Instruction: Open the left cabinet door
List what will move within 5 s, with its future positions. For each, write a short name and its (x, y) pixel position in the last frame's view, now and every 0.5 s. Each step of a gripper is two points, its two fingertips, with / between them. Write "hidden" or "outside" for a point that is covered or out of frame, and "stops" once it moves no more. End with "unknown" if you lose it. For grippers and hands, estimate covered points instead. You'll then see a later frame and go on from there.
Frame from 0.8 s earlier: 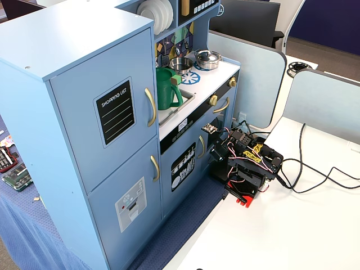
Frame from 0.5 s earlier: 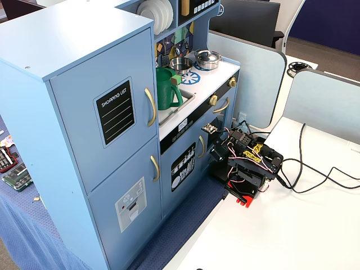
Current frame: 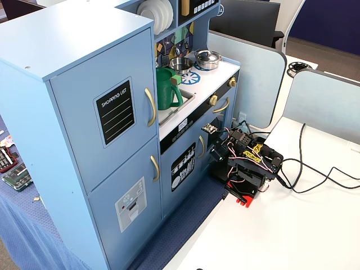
blue cabinet door with shopping list: (112, 109) (112, 109) (112, 109) (113, 109) (117, 112) (121, 114) (125, 117) (127, 120) (129, 123) (131, 125) (133, 127)
gripper: (215, 161)/(215, 161) (210, 163)/(210, 163) (180, 143)/(179, 146) (162, 120)/(162, 125) (155, 108)/(155, 114) (149, 120)/(150, 127) (166, 128)/(168, 134) (180, 116)/(181, 120) (171, 119)/(171, 121) (177, 142)/(178, 144) (189, 136)/(189, 136)

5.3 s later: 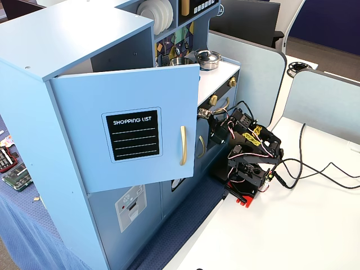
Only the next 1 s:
gripper: (208, 143)/(208, 143) (218, 157)/(218, 157) (211, 156)/(211, 156)

